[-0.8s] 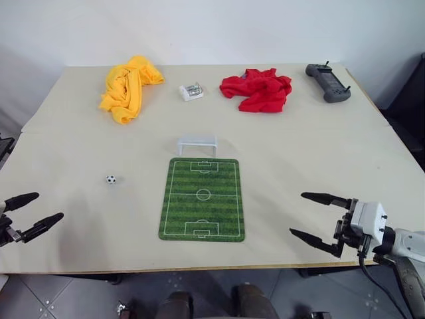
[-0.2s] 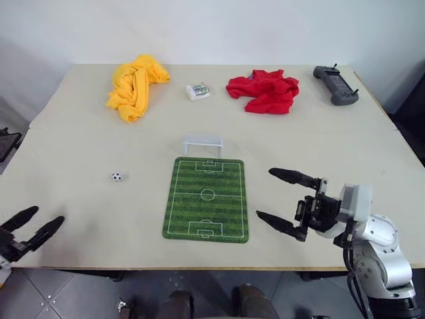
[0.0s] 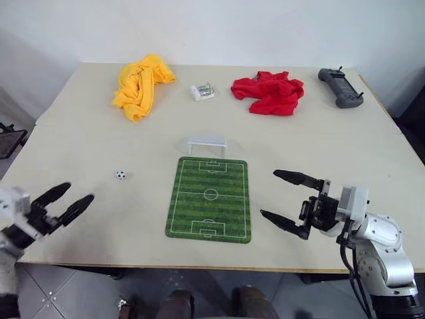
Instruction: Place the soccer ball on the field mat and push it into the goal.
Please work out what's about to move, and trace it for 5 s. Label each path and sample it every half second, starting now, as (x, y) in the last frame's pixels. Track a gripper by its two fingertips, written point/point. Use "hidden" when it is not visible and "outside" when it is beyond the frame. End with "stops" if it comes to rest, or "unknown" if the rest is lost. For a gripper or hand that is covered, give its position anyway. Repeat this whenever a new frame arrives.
small soccer ball: (121, 175) (113, 178) (117, 179) (184, 218) (205, 226) (211, 230) (210, 230) (211, 230) (211, 231) (211, 230) (210, 187)
green soccer field mat: (210, 199) (204, 199) (206, 199) (207, 199) (209, 199) (210, 199) (210, 199) (212, 199) (211, 199) (212, 199) (215, 185)
small white goal: (207, 145) (200, 145) (202, 145) (204, 145) (206, 145) (207, 145) (207, 145) (209, 145) (208, 145) (209, 145) (212, 135)
left gripper: (70, 184)/(94, 196) (110, 165)/(130, 178) (120, 174)/(129, 180) (192, 214)/(190, 225) (214, 222)/(212, 234) (218, 227)/(217, 239) (220, 219)/(218, 240) (184, 241)/(183, 253) (195, 254)/(195, 262) (217, 246)/(218, 251) (226, 198)/(227, 203)
right gripper: (273, 172)/(260, 211) (281, 171)/(265, 207) (284, 173)/(267, 207) (294, 202)/(287, 242) (299, 206)/(292, 246) (299, 203)/(290, 242) (297, 202)/(288, 241) (296, 199)/(287, 238) (294, 206)/(287, 246) (294, 209)/(285, 249) (303, 197)/(286, 230)

